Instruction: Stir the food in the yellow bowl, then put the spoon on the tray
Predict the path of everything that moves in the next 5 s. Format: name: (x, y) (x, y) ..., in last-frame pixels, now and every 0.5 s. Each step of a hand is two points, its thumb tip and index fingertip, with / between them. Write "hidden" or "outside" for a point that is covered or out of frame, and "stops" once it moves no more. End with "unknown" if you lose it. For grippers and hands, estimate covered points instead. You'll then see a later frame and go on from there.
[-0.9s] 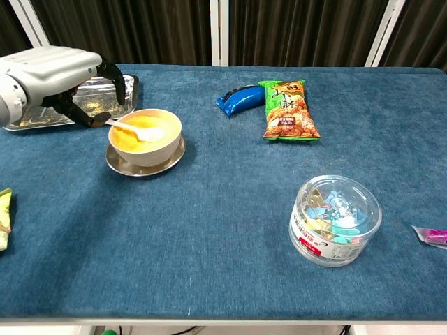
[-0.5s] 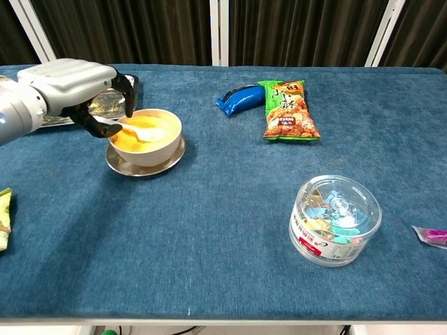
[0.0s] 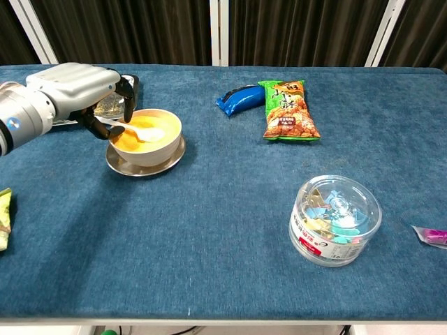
white plastic spoon: (135, 130) (134, 128) (126, 122) (127, 115) (125, 104) (123, 101) (125, 110) (115, 118) (102, 105) (111, 97) (124, 109)
white five-fingered robot hand: (124, 129)/(127, 121) (123, 129)/(123, 124) (114, 119)/(116, 115) (115, 107)/(117, 102) (117, 96)/(121, 91) (118, 95)/(123, 89) (120, 104)/(124, 99) (105, 116)/(108, 110) (88, 100)/(91, 94) (102, 91)/(106, 85) (118, 105)/(123, 99)

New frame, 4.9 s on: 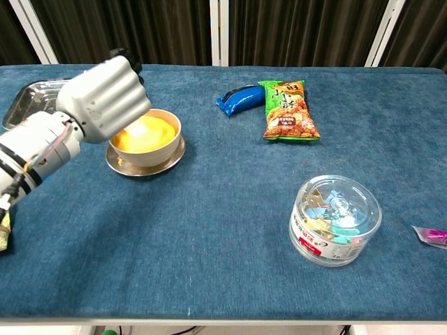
white plastic spoon: (123, 106) (129, 121) (118, 111) (110, 101) (110, 87) (114, 87) (108, 84) (108, 86) (106, 84) (86, 83) (49, 91)
white five-fingered robot hand: (117, 102)/(122, 96) (122, 116)/(127, 110) (107, 108)/(110, 102) (95, 98)/(97, 91) (99, 84)/(103, 78) (110, 88)/(115, 82) (105, 84)/(110, 79) (104, 84)/(108, 78) (97, 80)/(101, 74) (75, 81)/(77, 75) (43, 94)/(42, 88)

